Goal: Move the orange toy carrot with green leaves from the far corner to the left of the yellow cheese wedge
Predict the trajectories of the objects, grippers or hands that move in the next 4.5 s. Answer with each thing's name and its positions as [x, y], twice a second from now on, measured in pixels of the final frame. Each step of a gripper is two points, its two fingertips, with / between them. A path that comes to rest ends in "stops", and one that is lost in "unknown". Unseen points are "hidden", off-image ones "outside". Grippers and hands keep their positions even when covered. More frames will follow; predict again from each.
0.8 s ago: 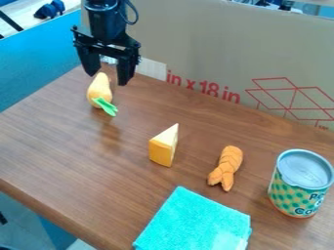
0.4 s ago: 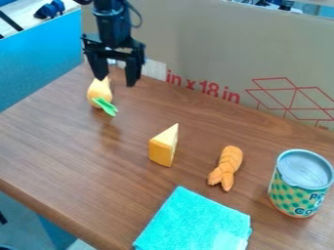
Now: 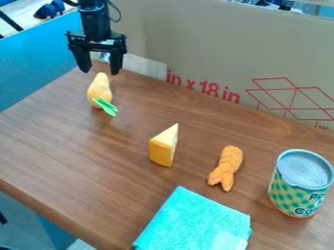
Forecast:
orange toy carrot with green leaves: [101, 94] [99, 95] [96, 97] [85, 95] [64, 108] [49, 134] [44, 151] [42, 165] [53, 170] [61, 173]
black robot gripper: [86, 73]/[114, 75] [82, 82]/[111, 85] [81, 95]/[106, 97] [74, 97]/[97, 99] [55, 109]/[78, 114] [39, 136]/[63, 143] [32, 153]/[57, 160] [34, 161]/[59, 169] [68, 135]/[97, 143] [96, 114]/[127, 123]

